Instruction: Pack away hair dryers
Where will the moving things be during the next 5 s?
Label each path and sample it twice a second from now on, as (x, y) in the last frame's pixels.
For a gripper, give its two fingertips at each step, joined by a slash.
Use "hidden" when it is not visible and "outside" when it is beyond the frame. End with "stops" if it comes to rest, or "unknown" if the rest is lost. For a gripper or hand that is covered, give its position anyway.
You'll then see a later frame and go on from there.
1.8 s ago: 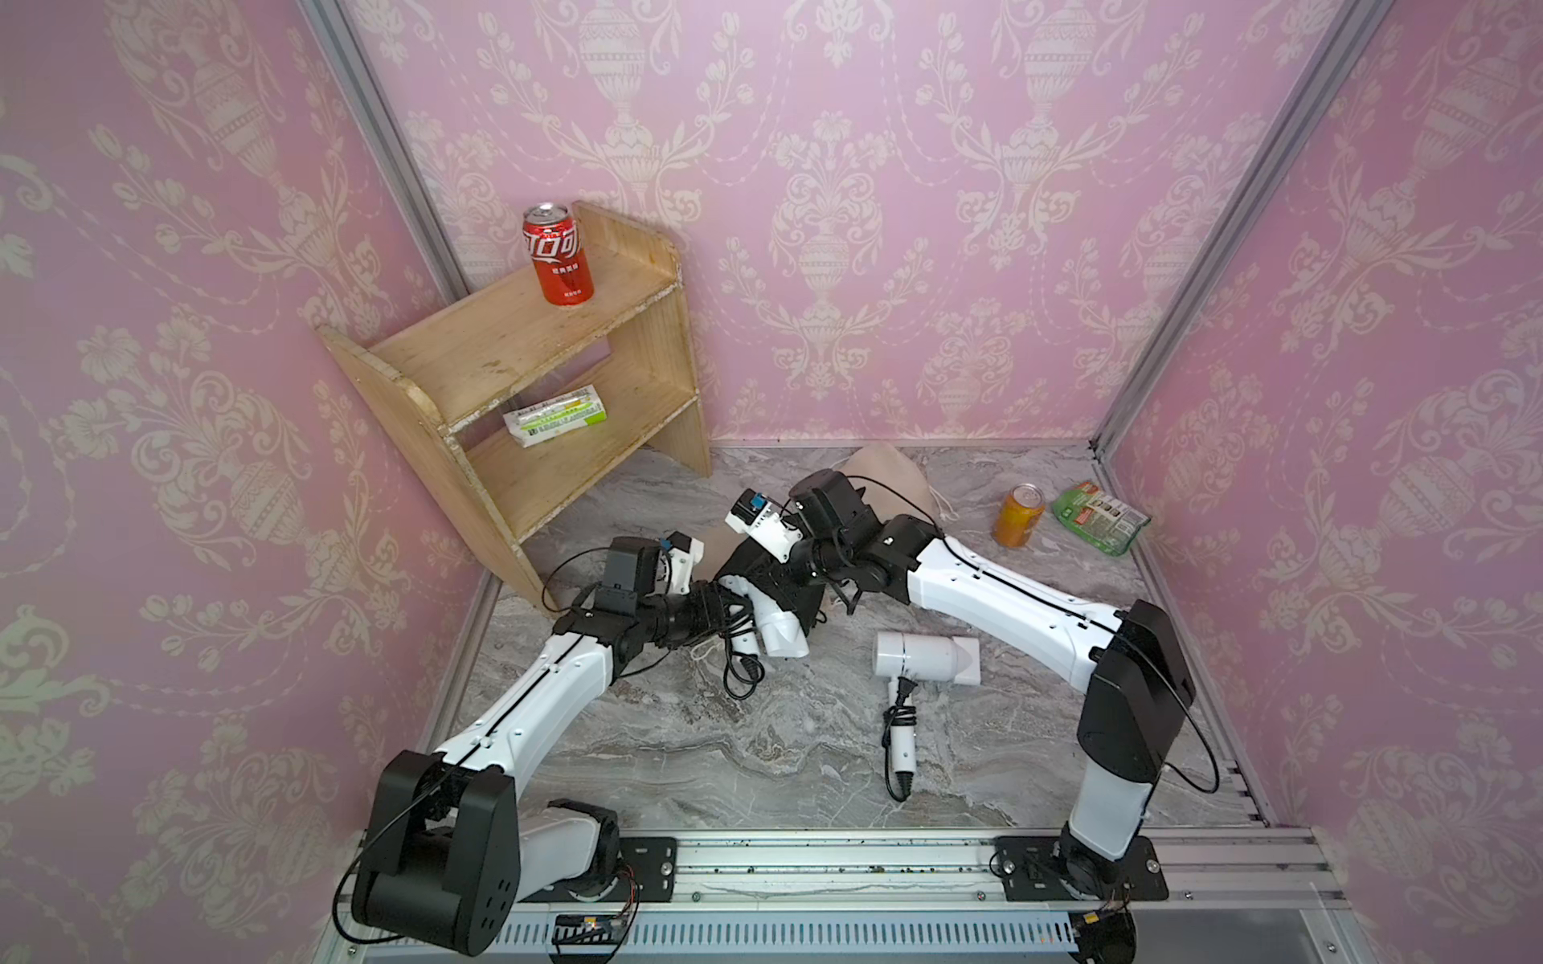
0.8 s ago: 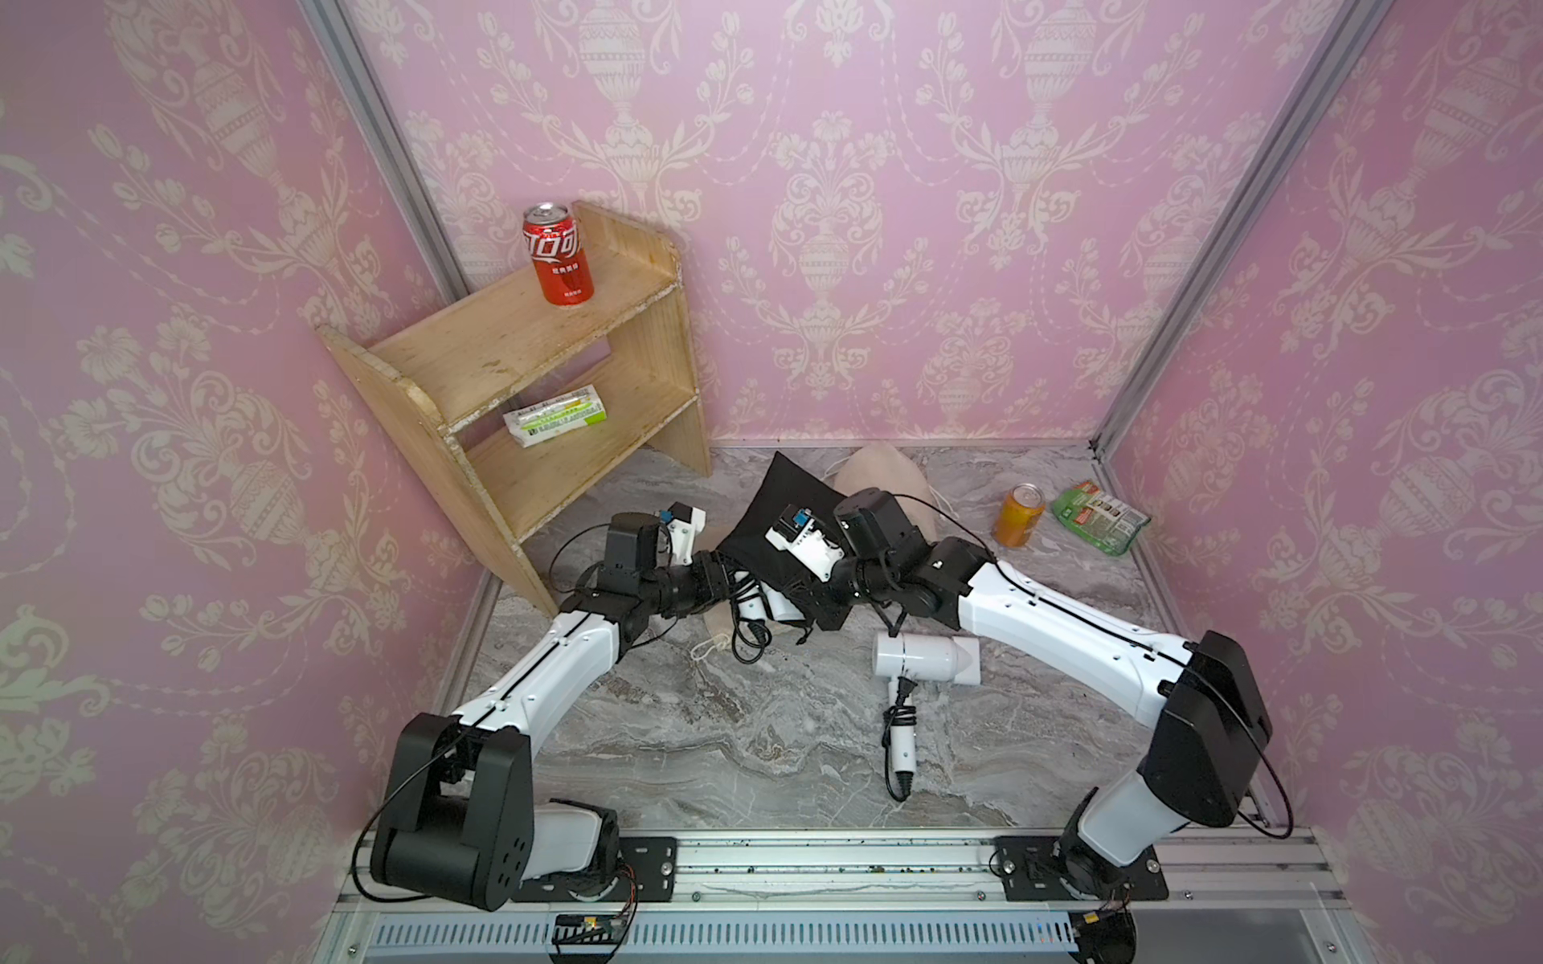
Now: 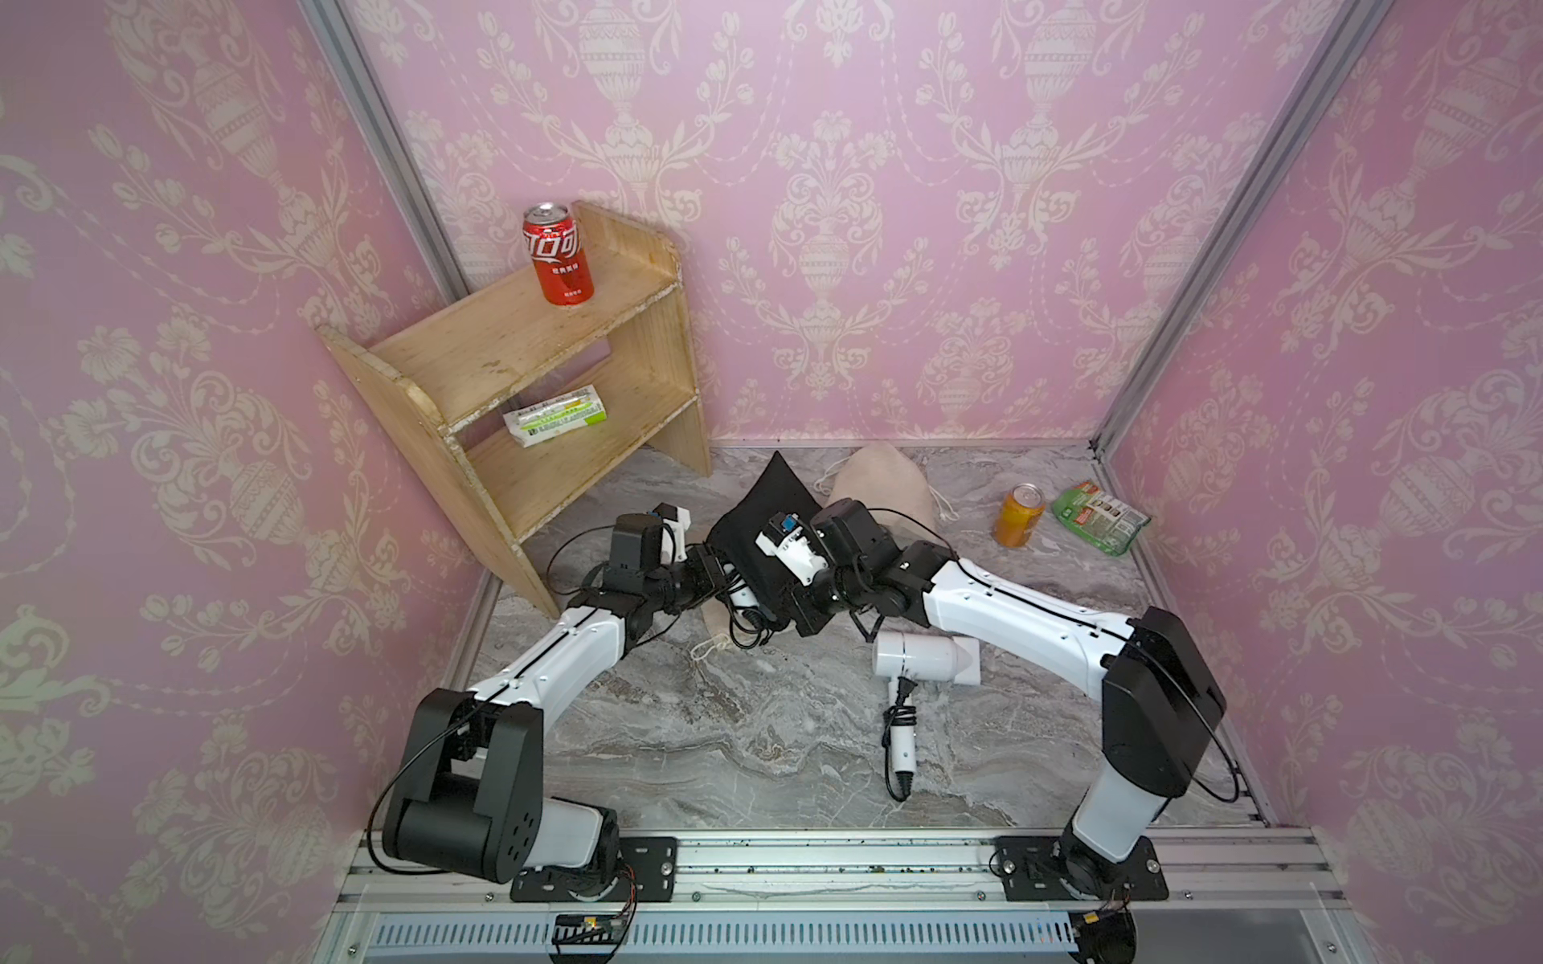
white hair dryer with loose cord: (759, 593) (757, 595) (755, 598) (756, 587) (757, 573) (756, 567) (759, 559) (760, 558) (764, 555) (770, 522) (779, 514)
black drawstring bag: (769, 535) (759, 557) (767, 574) (769, 562) (770, 551) (779, 546) (790, 542) (787, 544) (781, 554) (770, 519) (790, 512)
robot's left gripper: (728, 572)/(742, 562) (726, 593)/(741, 581) (709, 599)/(748, 569) (691, 602)/(730, 576) (686, 631)/(717, 608) (697, 618)/(720, 600) (702, 604)/(723, 587) (716, 589)/(726, 581) (727, 546)/(728, 545) (732, 498)/(733, 498) (733, 514)/(734, 513)
robot's right gripper: (770, 607)/(771, 607) (759, 602)/(760, 601) (751, 584)/(752, 584) (766, 553)/(766, 553) (766, 536)/(766, 536) (763, 526)/(764, 526) (764, 522)/(765, 522) (762, 522)/(763, 522) (770, 522)/(771, 523) (808, 483)/(809, 483) (815, 447)/(816, 447)

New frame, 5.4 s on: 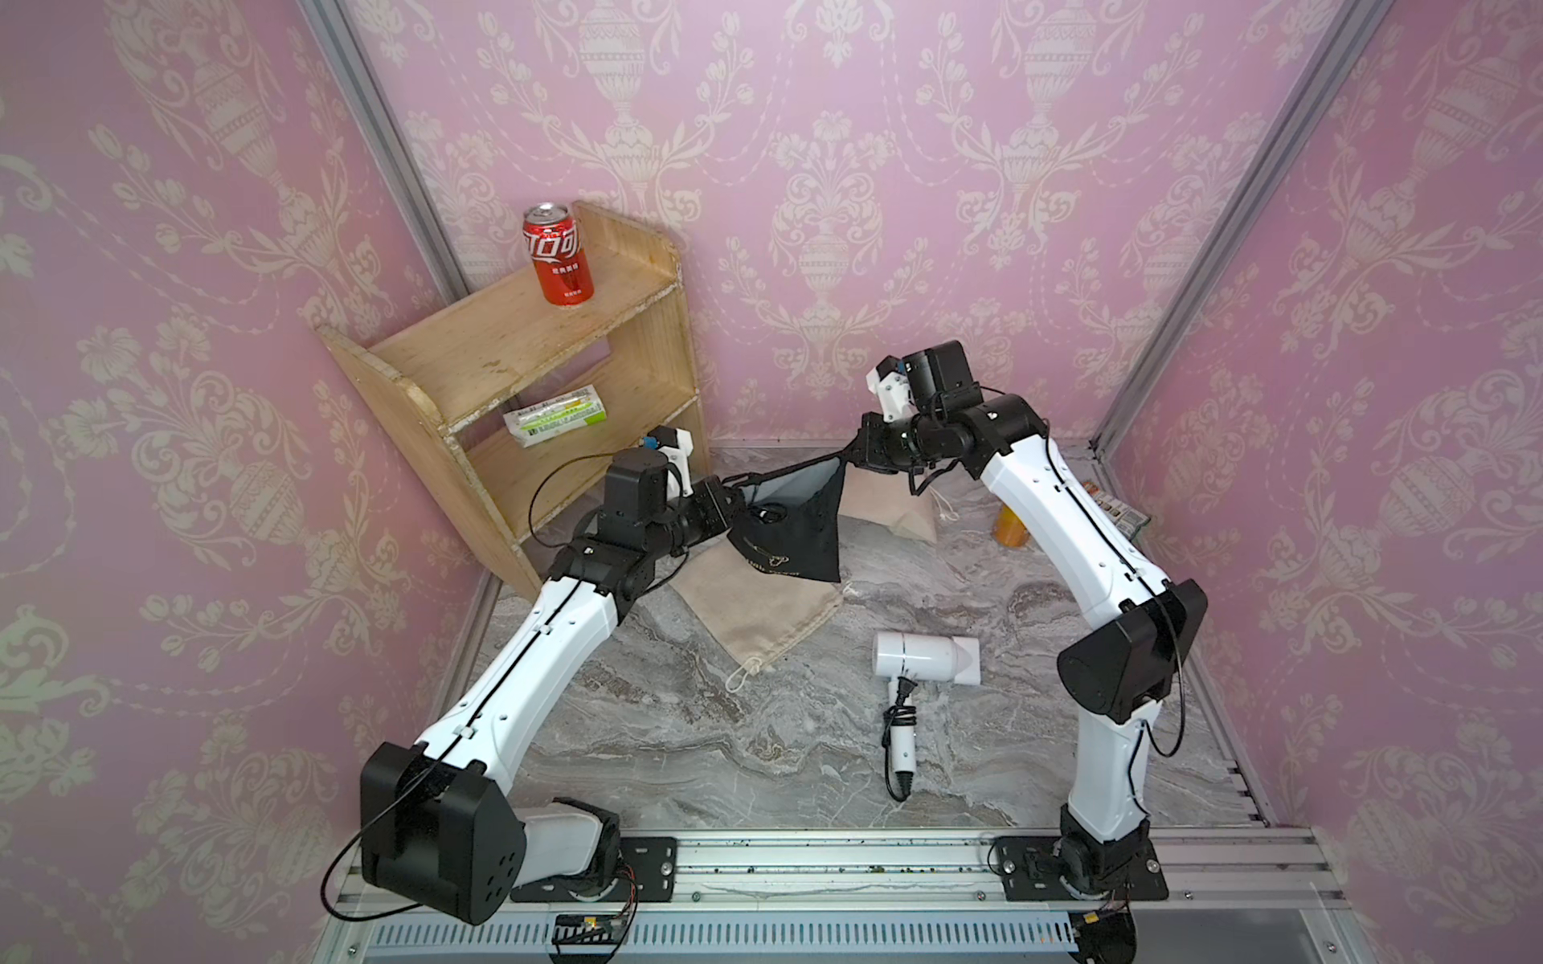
white hair dryer with loose cord: (781, 518) (787, 505) (787, 507) (773, 540) (766, 580) (760, 600) stops
black drawstring bag: (788, 516) (794, 502) (798, 500) (788, 539) (780, 570) (777, 582) stops
robot's left gripper: (740, 495)/(741, 495) (743, 495)/(744, 495) (748, 499)/(749, 499) (736, 554)/(737, 554) (727, 590)/(729, 589) (725, 613)/(726, 612) (726, 612)/(727, 612) (726, 605)/(728, 604) (728, 606)/(729, 605) stops
robot's right gripper: (847, 452)/(848, 452) (833, 433)/(834, 433) (823, 416)/(824, 416) (796, 499)/(797, 499) (785, 557)/(811, 543) (779, 640)/(800, 623) (754, 671)/(760, 667) (736, 652)/(737, 652) (746, 625)/(747, 625) (774, 610)/(775, 609) (758, 644)/(791, 631)

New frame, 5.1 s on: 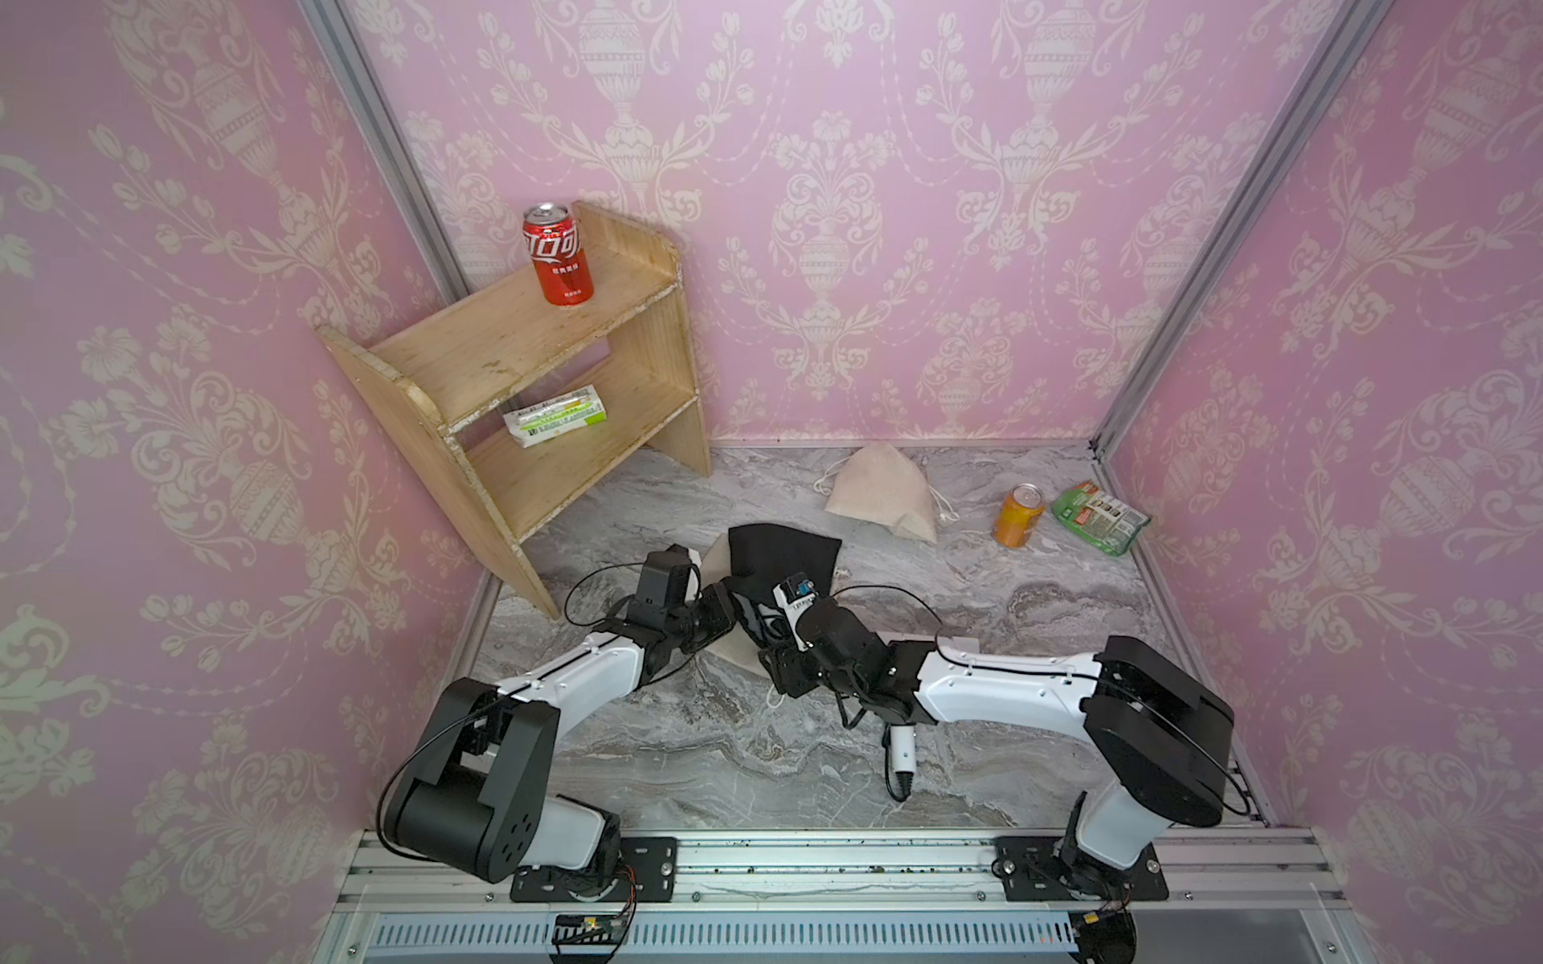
robot's left gripper: (740, 609)/(741, 608) (711, 620)/(743, 601) (669, 650)/(704, 622) (681, 638)/(694, 596) (683, 647)/(682, 601) (697, 645)/(694, 600) (702, 629)/(699, 592) (702, 611)/(701, 600) (693, 581)/(693, 579) (687, 562)/(687, 561) (687, 562)/(687, 561)
robot's right gripper: (760, 654)/(792, 638) (785, 649)/(817, 628) (824, 625)/(859, 613) (825, 631)/(860, 620) (826, 631)/(861, 620) (827, 632)/(862, 621) (829, 634)/(864, 623) (831, 634)/(865, 623) (832, 645)/(865, 633) (796, 688)/(823, 665) (776, 677)/(801, 652)

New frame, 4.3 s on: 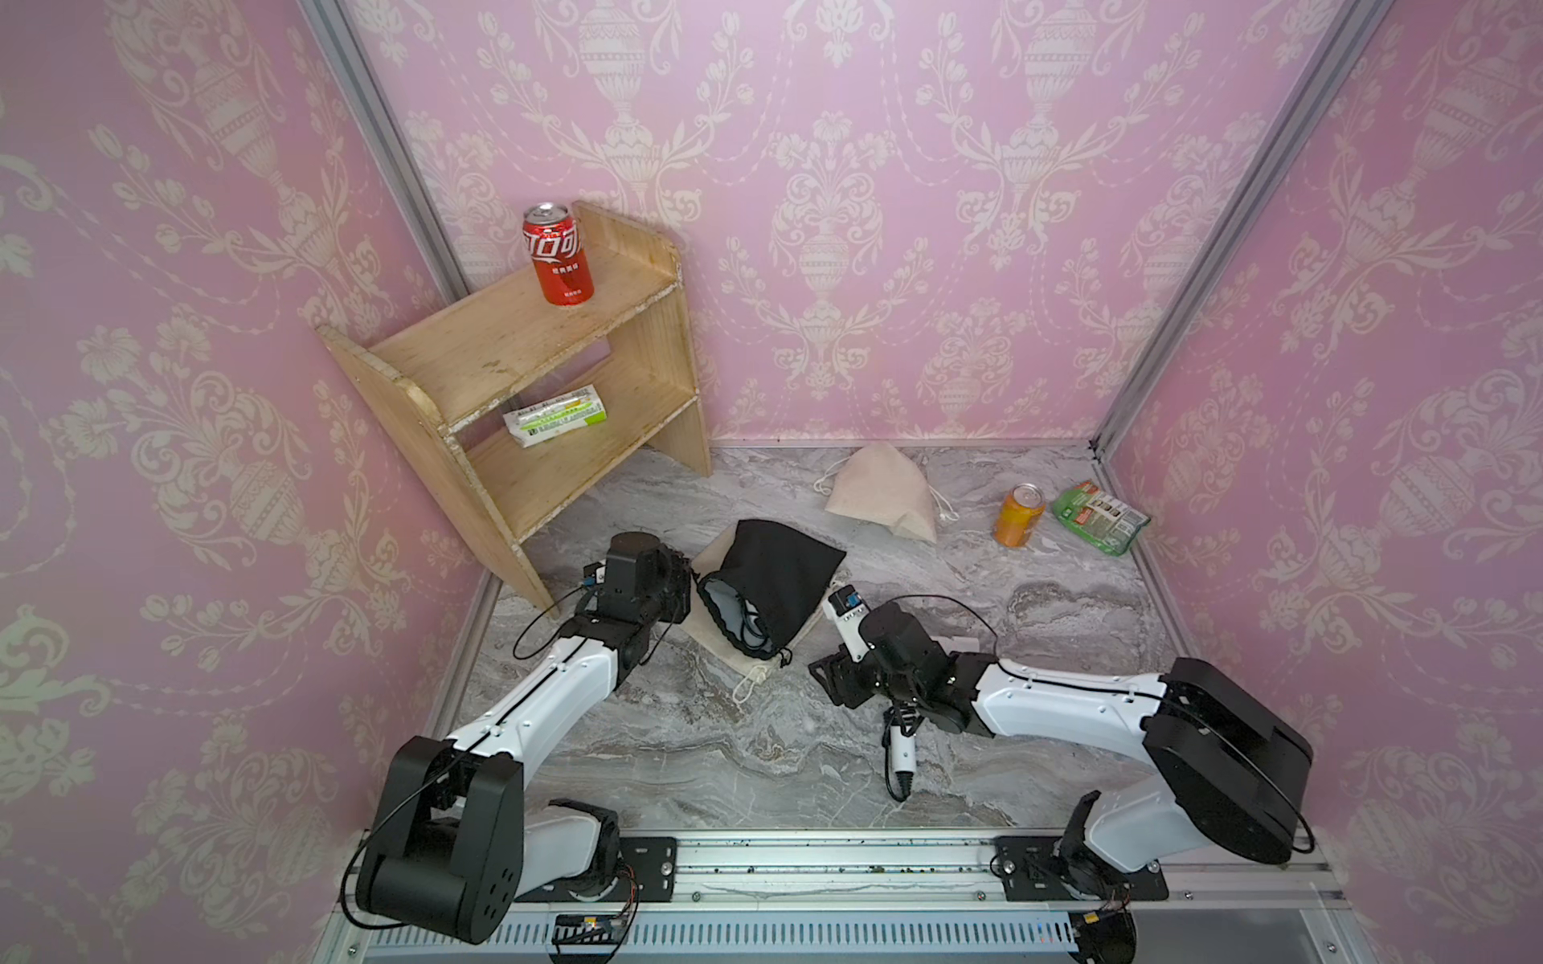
white hair dryer with loose cord: (752, 605) (752, 605) (752, 605) (752, 605) (764, 586) (784, 562) hidden hidden hidden hidden hidden
black drawstring bag: (769, 586) (769, 586) (769, 586) (769, 586) (774, 571) (786, 552) (796, 542) (804, 530) (805, 521) (805, 510) (806, 504)
robot's left gripper: (687, 561)/(687, 560) (687, 562)/(687, 561) (687, 561)/(687, 560) (687, 561)/(687, 560) (676, 543)/(676, 541) (668, 535)/(668, 533) (667, 523)/(667, 521) (668, 500)/(669, 499) (666, 484)/(667, 483) (664, 453)/(665, 452) (701, 412)/(702, 412)
robot's right gripper: (810, 667)/(839, 649) (783, 687)/(809, 661) (777, 658)/(797, 640) (788, 647)/(789, 646) (830, 609)/(832, 608) (895, 570)/(897, 570) (958, 537)/(960, 537) (987, 514)/(989, 515) (990, 492)/(993, 493) (979, 465)/(981, 466) (961, 433)/(964, 434)

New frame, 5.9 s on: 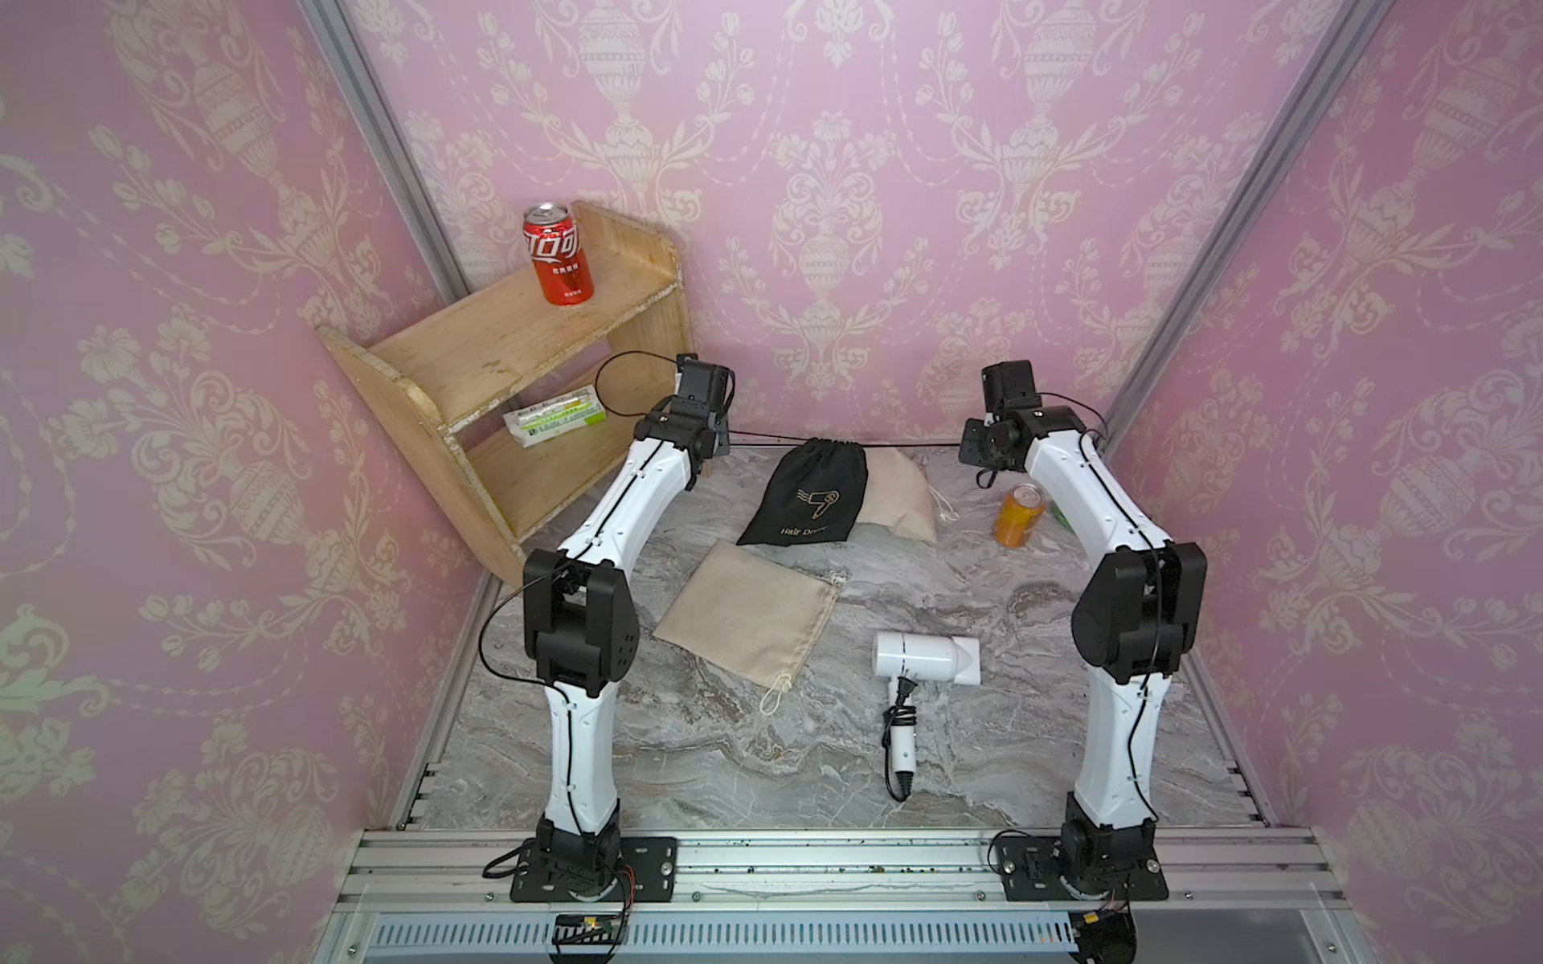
white hair dryer with wrapped cord: (919, 689) (919, 689) (919, 689) (919, 689) (919, 689) (919, 689) (919, 689) (919, 689) (919, 689) (911, 667) (901, 638)
robot's left gripper: (688, 431)/(689, 430) (679, 425)/(681, 425) (691, 397)/(693, 397) (724, 410)/(725, 410) (712, 413)/(768, 416) (721, 500)/(780, 497) (781, 613)/(845, 614) (847, 699)/(907, 711) (883, 702)/(933, 712) (879, 709)/(916, 714) (882, 694)/(912, 702)
robot's right gripper: (986, 449)/(988, 450) (992, 451)/(994, 451) (991, 431)/(992, 431) (917, 449)/(919, 449) (861, 449)/(903, 449) (921, 495)/(977, 499) (939, 615)/(999, 621) (988, 561)/(1040, 587) (983, 559)/(1030, 583) (986, 567)/(1031, 590) (990, 555)/(1035, 578)

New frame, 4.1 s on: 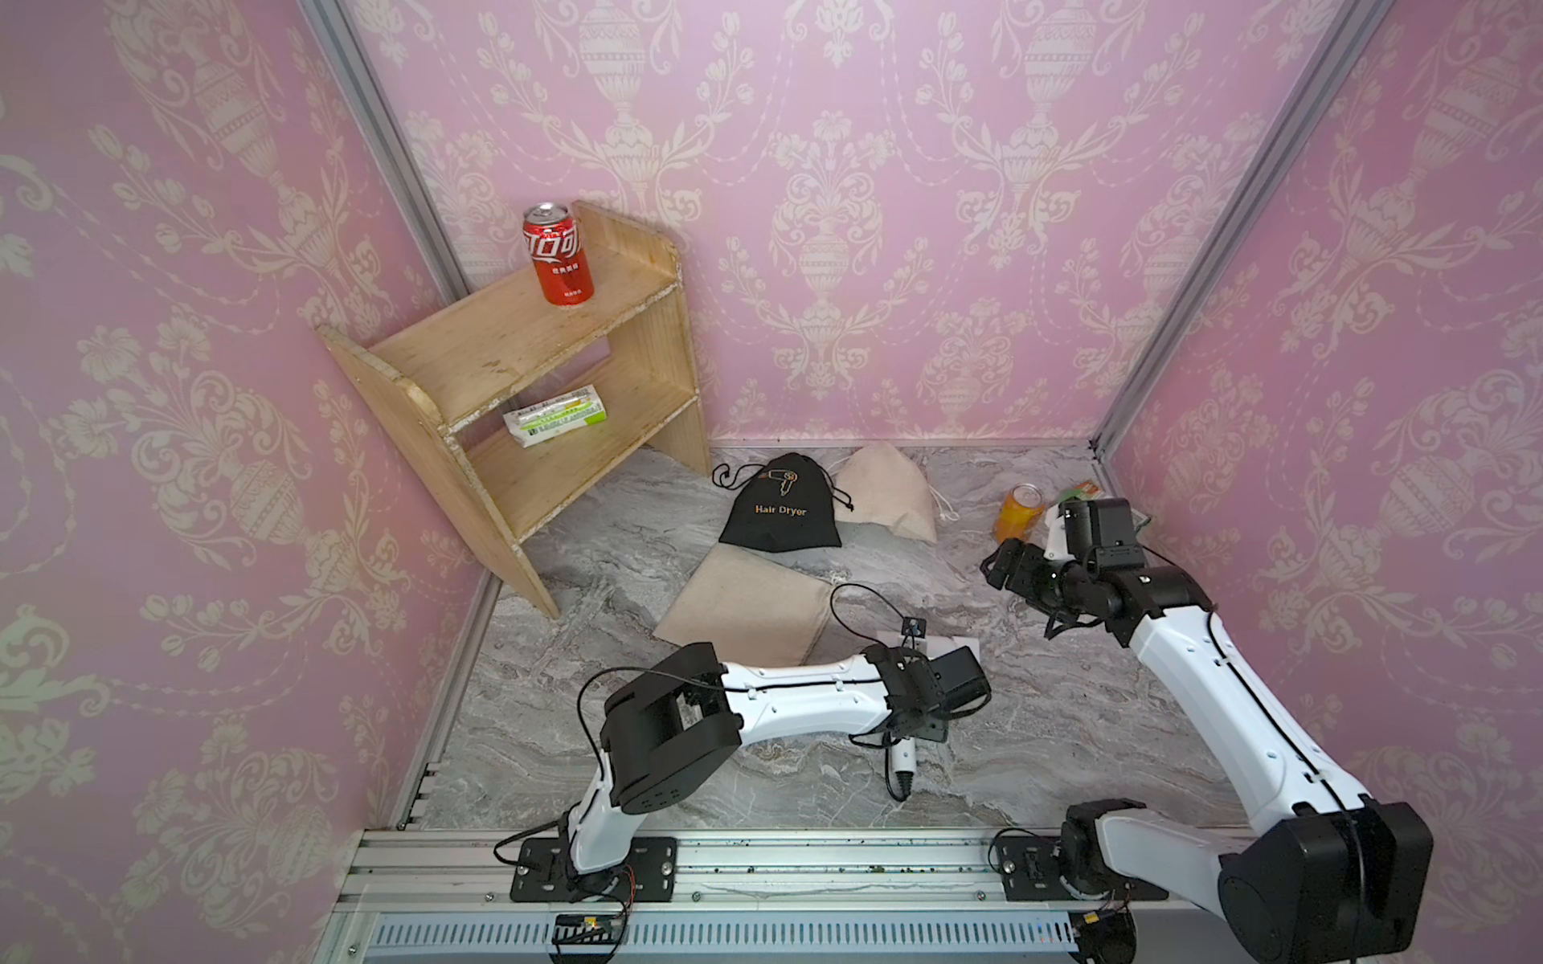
white hair dryer with wrapped cord: (919, 689) (909, 661) (900, 632) (895, 607) (908, 593) (919, 579) (913, 558) (882, 504) stops
robot's left gripper: (884, 704)/(930, 713) (886, 708)/(917, 712) (867, 676)/(897, 687) (846, 597)/(871, 618) (855, 568)/(876, 595) (864, 549)/(883, 579) (865, 539)/(883, 570) (854, 519)/(874, 547) (842, 489)/(866, 513) (832, 462)/(862, 479) (834, 455)/(866, 469)
robot's right gripper: (983, 564)/(1030, 588) (986, 566)/(1032, 590) (990, 546)/(1034, 566) (951, 527)/(989, 539) (896, 522)/(931, 521) (876, 524)/(907, 515) (876, 524)/(904, 512) (869, 501)/(897, 490) (865, 463)/(895, 459) (867, 429)/(897, 438) (876, 419)/(907, 433)

